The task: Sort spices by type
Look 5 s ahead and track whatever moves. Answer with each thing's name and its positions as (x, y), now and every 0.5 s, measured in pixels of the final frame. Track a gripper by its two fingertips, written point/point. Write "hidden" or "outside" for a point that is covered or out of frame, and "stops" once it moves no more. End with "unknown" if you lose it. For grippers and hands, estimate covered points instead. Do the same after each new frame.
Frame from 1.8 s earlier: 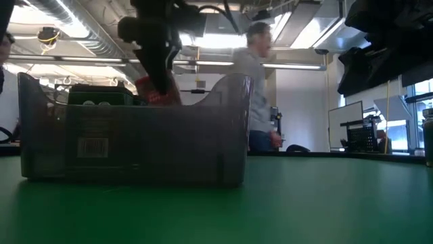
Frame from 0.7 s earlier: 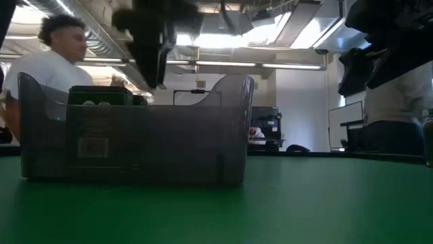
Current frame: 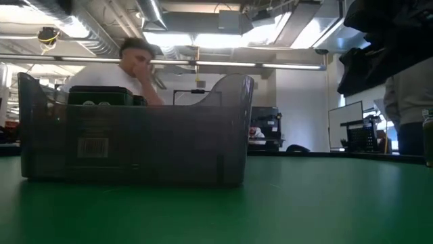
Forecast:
robot's left gripper: (66, 14)/outside outside outside outside outside outside outside outside outside outside outside
robot's right gripper: (368, 77)/(342, 87) (372, 76)/(348, 90) (372, 75)/(349, 91) (371, 76)/(348, 90) (368, 87)/(347, 99) (368, 94)/(347, 103) (368, 94)/(347, 103) (369, 93)/(347, 103) (369, 93)/(347, 103) (368, 92)/(346, 102) (356, 48)/(326, 72)

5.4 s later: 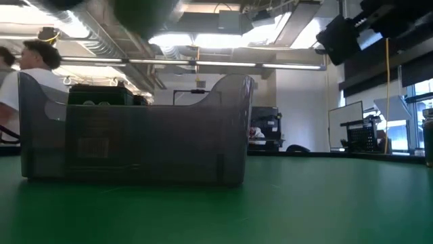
translucent gray plastic bin: (135, 138) (135, 138) (145, 137) stops
green black pepper tin: (149, 7) (321, 30) (362, 81) (362, 84) (370, 87) (375, 134) (380, 130) (380, 130) (362, 130) (330, 131) (313, 133)
robot's left gripper: outside (305, 19)/outside (339, 83)/(425, 54) (337, 87)/(423, 60) (333, 89)/(429, 48) (331, 86)/outside (317, 26)/outside (310, 6)/outside (290, 104)/(410, 31) (290, 107)/(407, 35) (285, 103)/outside
robot's right gripper: outside/(323, 28) outside/(370, 39) outside/(341, 72) (405, 31)/(326, 66) (393, 32)/(318, 70) (394, 35)/(318, 72) outside/(348, 49) outside outside/(351, 108) (360, 112)/(318, 115) (398, 18)/(336, 60)

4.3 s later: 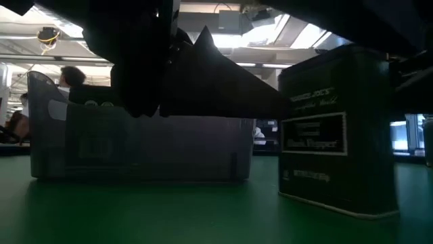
translucent gray plastic bin: (141, 137) (141, 137) (141, 137) (141, 137) (141, 137) (141, 137) (141, 137) (143, 137) (146, 137) (150, 137) (153, 137)
green black pepper tin: (337, 131) (320, 132) (303, 134) (296, 104) (296, 55) (277, 16) (196, 42) (184, 105) (183, 128) (187, 135) (189, 135)
robot's left gripper: (290, 107)/(406, 35) (288, 108)/(407, 32) (277, 99)/outside (273, 103)/outside (266, 38)/outside outside (105, 26)/outside (92, 44)/(109, 12) (102, 48)/(121, 20) stops
robot's right gripper: (392, 95)/(325, 111) (341, 84)/(319, 90) (388, 9)/(328, 63) (306, 82)/(285, 102) (306, 83)/(292, 93) outside (193, 18)/(195, 27) (178, 90)/(180, 92) (181, 99)/(183, 99) (183, 97)/(186, 98) (233, 36)/(225, 48)

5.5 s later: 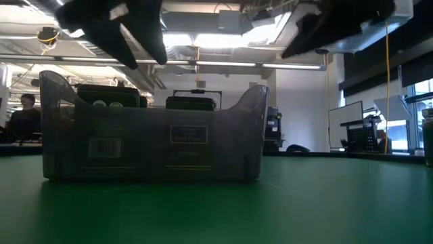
robot's left gripper: (136, 69)/(162, 64) (121, 67)/(142, 76) (100, 86)/(115, 99) (78, 100)/(94, 113) (76, 113)/(90, 126) (76, 120)/(89, 132) (89, 127)/(101, 135) (99, 132)/(107, 137) (135, 107)/(143, 109) (181, 86)/(187, 86) (197, 102)/(200, 104)
robot's right gripper: (296, 46)/(283, 51) (294, 91)/(288, 88) (287, 105)/(285, 102) (284, 105)/(282, 103) (283, 103)/(281, 102) (284, 104)/(281, 102) (284, 112)/(281, 109) stops

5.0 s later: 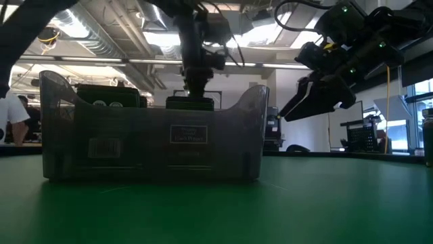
robot's left gripper: (197, 102)/(200, 104) (194, 120)/(194, 124) (195, 126)/(194, 131) (193, 124)/(192, 131) (180, 80)/(185, 83) (130, 83)/(143, 87) (98, 104)/(113, 112) (92, 115)/(107, 125) (87, 120)/(100, 132) (85, 125)/(98, 138) (88, 132)/(102, 143)

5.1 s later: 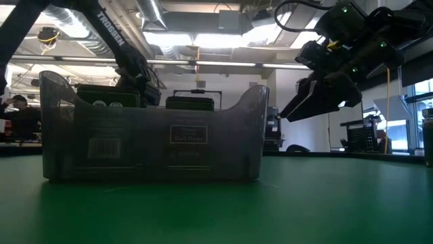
green black pepper tin: hidden hidden hidden hidden (140, 80) (172, 16) (190, 40) (175, 97) (172, 131) stops
robot's left gripper: (90, 135)/(104, 145) (105, 142)/(111, 146) (123, 128)/(128, 131) (131, 112)/(136, 114) (141, 90)/(144, 91) (179, 26)/(181, 19) (203, 54)/(207, 43) (181, 120)/(185, 117) (181, 105)/(188, 95) (181, 9)/outside (28, 4)/outside
robot's right gripper: (287, 114)/(280, 111) (286, 114)/(280, 111) (287, 115)/(281, 112) (285, 114)/(281, 111) (284, 112)/(279, 109) (283, 111)/(280, 110) (289, 111)/(283, 115) (292, 115)/(286, 118) stops

